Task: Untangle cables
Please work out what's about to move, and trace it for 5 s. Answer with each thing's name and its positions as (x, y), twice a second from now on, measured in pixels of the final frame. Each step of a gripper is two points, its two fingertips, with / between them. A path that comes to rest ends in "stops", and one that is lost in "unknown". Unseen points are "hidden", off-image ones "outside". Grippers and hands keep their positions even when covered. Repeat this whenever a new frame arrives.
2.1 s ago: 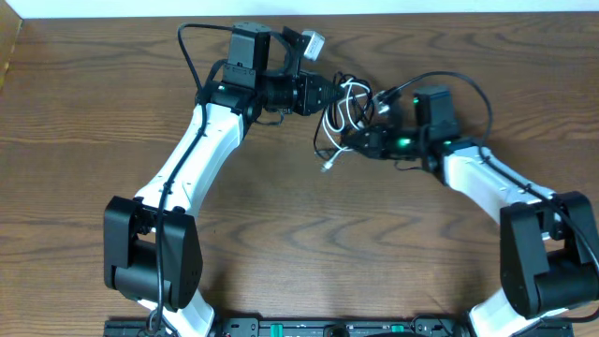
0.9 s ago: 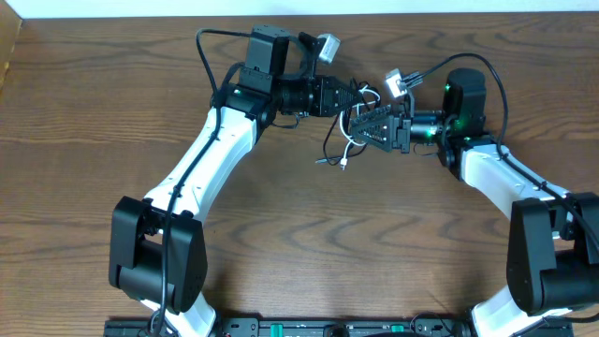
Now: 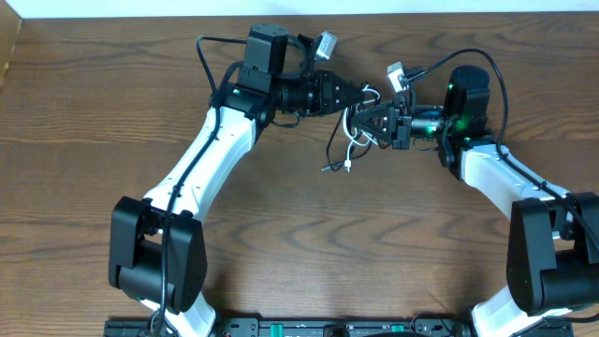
white cable: (358, 124) (361, 121) (372, 117) (370, 118) (366, 121) (357, 124) (345, 125) (343, 129) stops
black cable: (352, 134) (358, 136) (370, 134) (369, 135) (366, 137) (357, 139) (345, 139) stops
robot's left gripper: (361, 96)/(364, 95) (341, 89)/(351, 86) (352, 114)/(364, 115) (353, 113)/(367, 116) (355, 113)/(364, 115) (359, 115)/(360, 115) (336, 113)/(337, 113) (335, 117)/(336, 117) (342, 119)/(343, 119) stops
robot's right gripper: (352, 120)/(352, 120) (363, 114)/(363, 114) (369, 109)/(369, 109) (368, 112)/(368, 112) (362, 116)/(362, 116) (362, 115)/(362, 115) (373, 111)/(373, 111) (363, 118)/(364, 117) (351, 118)/(353, 117) (346, 122)/(348, 121) (342, 118)/(344, 117)

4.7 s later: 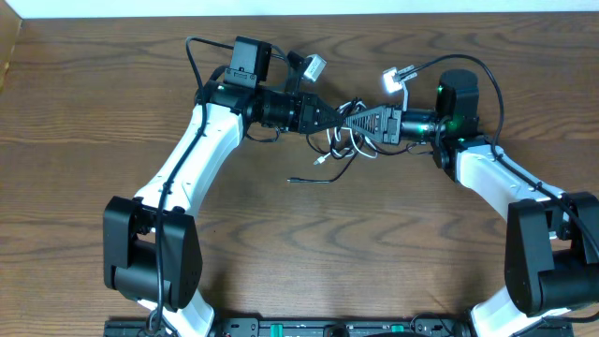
white cable: (345, 132) (347, 133) (343, 139) (304, 141) (263, 146) (278, 150) (286, 153) stops
black cable: (344, 142) (348, 142) (351, 140) (332, 129) (305, 135) (316, 138) (318, 142) (315, 145) (309, 148) stops
robot's left gripper: (342, 119)/(343, 119) (346, 122)/(347, 122) (321, 135)/(323, 135) (267, 140)/(268, 140) (221, 144)/(223, 143) (237, 145)/(239, 144) (255, 151)/(258, 150) (272, 160)/(276, 159) (273, 160)/(277, 160) (258, 144)/(273, 141) (231, 148)/(256, 142)
robot's right gripper: (347, 121)/(348, 120) (340, 117)/(342, 116) (354, 112)/(354, 112) (371, 88)/(371, 88) (374, 80)/(374, 80) (372, 89)/(372, 89) (372, 96)/(372, 96) (371, 107)/(371, 107) (347, 129)/(347, 129) (344, 139)/(344, 139) (319, 140)/(351, 138)

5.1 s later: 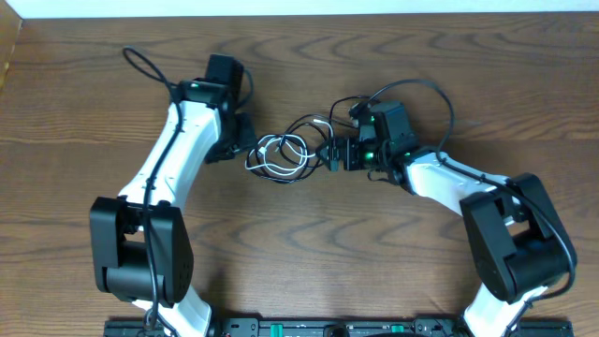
white cable: (285, 154) (284, 154) (284, 154) (287, 152) (287, 143) (287, 137) (288, 138) (287, 137) (285, 132) (288, 129) (289, 126)
robot's left gripper: (224, 153)/(249, 145) (195, 134)/(219, 123) (218, 139)/(219, 138) (247, 133)/(257, 129) (247, 133)/(262, 127) (247, 133)/(262, 127) (227, 139)/(244, 131) (230, 139)/(250, 129) (247, 129)/(263, 122) (255, 125)/(266, 121) (258, 124)/(265, 121)
robot's right gripper: (317, 150)/(348, 149) (313, 159)/(342, 159) (295, 139)/(295, 139) (304, 160)/(304, 160) (300, 135)/(301, 134) (271, 132)/(289, 124) (261, 145)/(281, 133) (271, 133)/(271, 133) (258, 114)/(258, 114) (265, 111)/(265, 111) (252, 110)/(252, 110)

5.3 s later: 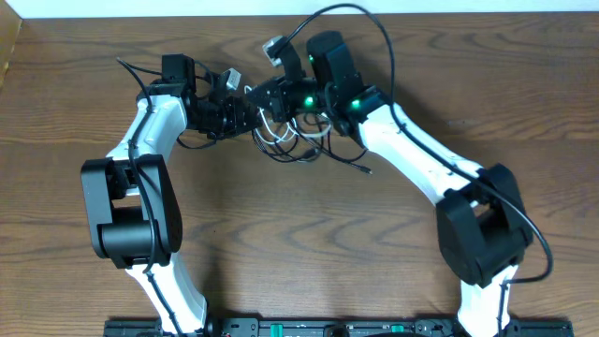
white cable: (286, 123) (281, 130) (282, 132) (283, 132) (285, 134) (285, 134) (285, 128) (282, 115) (277, 101) (276, 96) (288, 118)
black cable: (308, 141) (307, 137) (308, 136) (308, 137) (309, 138) (310, 139) (306, 136) (304, 132) (303, 128) (300, 133) (291, 164)
robot's right gripper: (249, 97)/(249, 97) (256, 75)/(256, 75) (279, 88)/(298, 80) (280, 103)/(306, 93) (275, 119)/(298, 99) (270, 113)/(286, 96) (280, 86)/(280, 86) (279, 49)/(279, 49) (261, 46)/(261, 46) (254, 35)/(254, 35) (296, 51)/(296, 51)

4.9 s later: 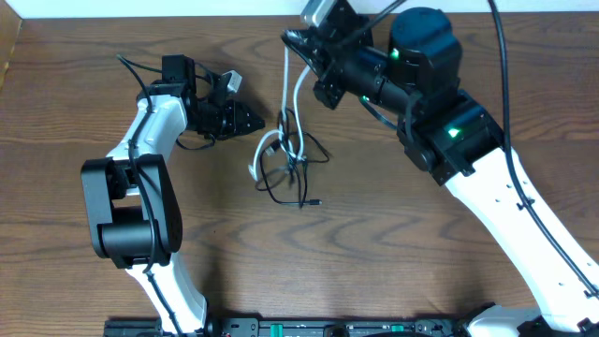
white cable: (285, 120) (299, 109) (292, 113) (284, 117) (279, 120) (279, 120) (274, 121) (267, 124) (261, 129) (255, 138) (253, 142)
robot's left gripper: (253, 126)/(265, 123) (252, 126)/(265, 123) (245, 130)/(259, 127) (236, 133)/(251, 129) (236, 133)/(251, 128) (237, 132)/(253, 128) (238, 132)/(253, 127) (238, 132)/(253, 127) (238, 132)/(253, 127) (243, 130)/(258, 125) (262, 124)/(276, 122)
robot's right gripper: (289, 44)/(289, 44) (318, 55)/(318, 55) (291, 89)/(299, 83) (288, 100)/(304, 91) (298, 129)/(310, 128) (298, 133)/(309, 136) (298, 126)/(298, 126) (292, 123)/(293, 124) (271, 123)/(271, 123) (271, 127)/(282, 127) (325, 116)/(344, 119)

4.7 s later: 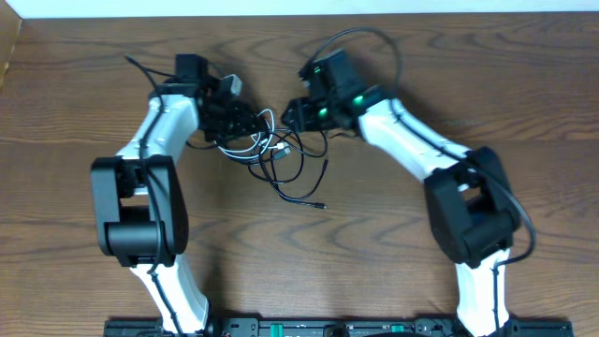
white cable: (253, 140) (253, 143) (252, 144) (251, 147) (259, 137) (273, 123) (274, 122) (277, 120) (280, 119) (283, 117) (299, 133)
black cable: (284, 160) (284, 160) (283, 161) (279, 167) (278, 171) (279, 173) (279, 173) (279, 173) (278, 173) (278, 173) (288, 180)
robot's left gripper: (249, 131)/(265, 127) (263, 124)/(276, 122) (259, 129)/(269, 128) (263, 135)/(265, 135) (277, 121)/(278, 121) (280, 121)/(281, 121) (280, 121)/(281, 121) (280, 121)/(280, 121) (278, 122)/(279, 122) (278, 122)/(279, 122) (307, 132)/(308, 132)
robot's right gripper: (287, 119)/(303, 119) (326, 117)/(345, 119) (321, 120)/(343, 121) (322, 124)/(344, 125) (313, 129)/(329, 128) (292, 126)/(303, 125) (282, 128)/(289, 128) (289, 130)/(289, 130) (310, 126)/(310, 126) (314, 84)/(314, 84) (324, 71)/(324, 71)

